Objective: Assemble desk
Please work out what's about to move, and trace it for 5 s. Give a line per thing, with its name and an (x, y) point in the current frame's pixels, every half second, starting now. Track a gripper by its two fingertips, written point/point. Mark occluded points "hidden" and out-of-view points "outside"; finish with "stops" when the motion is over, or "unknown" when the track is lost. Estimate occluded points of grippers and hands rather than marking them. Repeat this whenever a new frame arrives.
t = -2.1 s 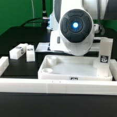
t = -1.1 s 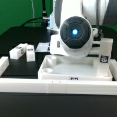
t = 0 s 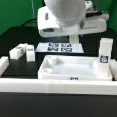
white desk leg with marker tags: (74, 37) (72, 32) (70, 27) (68, 25) (59, 30) (49, 35) (46, 39) (47, 43) (46, 49) (46, 51) (46, 53)
gripper: (70, 36)/(79, 36) (68, 26)/(77, 25) (65, 26)/(75, 24) (62, 17)/(73, 16) (54, 20)/(65, 20) (48, 22)/(59, 22) (39, 30)/(50, 30) (42, 32)/(53, 32) (40, 38)/(51, 38) (41, 40)/(51, 41) (41, 43)/(52, 43)

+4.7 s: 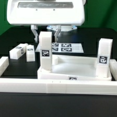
white desk leg with marker tags: (46, 53) (47, 54) (44, 55) (43, 54) (42, 54) (42, 54) (42, 55) (42, 55) (42, 55) (41, 54) (40, 54)
white rectangular desk top: (75, 69) (74, 69) (71, 69) (71, 69) (71, 69) (71, 69) (71, 69) (71, 69) (71, 69) (70, 69) (69, 69)
gripper: (40, 42)/(51, 42) (42, 44)/(52, 44) (38, 44)/(51, 45) (33, 44)/(57, 46) (32, 32)/(56, 34) (35, 35)/(60, 34) (33, 40)/(57, 39) (32, 41)/(56, 39) (29, 43)/(53, 43) (28, 45)/(51, 45) (34, 45)/(45, 45)

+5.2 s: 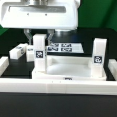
white desk leg with marker tags: (40, 54) (43, 55) (45, 55) (48, 55) (50, 55) (50, 55) (49, 55) (49, 55) (49, 55) (53, 55) (53, 56)
white rectangular desk top: (69, 69) (73, 69) (75, 70) (77, 70) (78, 70) (78, 70) (78, 70) (77, 70) (77, 70) (81, 69) (81, 69)
gripper: (35, 45)/(45, 45) (38, 45)/(46, 46) (42, 45)/(47, 47) (47, 45)/(50, 47) (42, 45)/(56, 48) (38, 45)/(59, 47) (36, 46)/(60, 46) (40, 47)/(55, 45) (43, 46)/(53, 46) (48, 46)/(57, 47) (49, 46)/(55, 48)

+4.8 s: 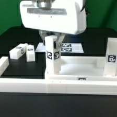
gripper: (48, 46)/(56, 48) (50, 46)/(56, 48) (44, 45)/(63, 48) (41, 46)/(65, 47) (40, 47)/(63, 45) (45, 47)/(59, 46) (47, 47)/(58, 46) (48, 46)/(59, 47) (50, 46)/(58, 48) (49, 46)/(58, 48) (43, 46)/(64, 48)

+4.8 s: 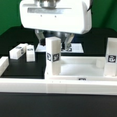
gripper: (45, 45)/(63, 49) (43, 47)/(66, 48) (41, 48)/(65, 46) (40, 48)/(61, 46) (46, 48)/(56, 46) (46, 47)/(57, 47) (47, 46)/(56, 47) (50, 46)/(56, 48) (45, 45)/(63, 48) (42, 47)/(66, 47) (42, 48)/(66, 47)

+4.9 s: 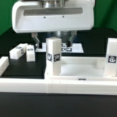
white desk leg with marker tags: (54, 57) (54, 57) (54, 57) (54, 57) (52, 57) (50, 56) stops
white rectangular desk top: (82, 70) (82, 70) (82, 70) (82, 70) (80, 70) (79, 70) stops
gripper: (42, 48)/(66, 47) (43, 49)/(65, 46) (49, 49)/(58, 47) (49, 48)/(59, 47) (48, 48)/(58, 48) (45, 47)/(55, 48) (41, 46)/(58, 49) (47, 36)/(69, 38) (57, 32)/(79, 34) (64, 33)/(84, 36) (68, 35)/(86, 37)

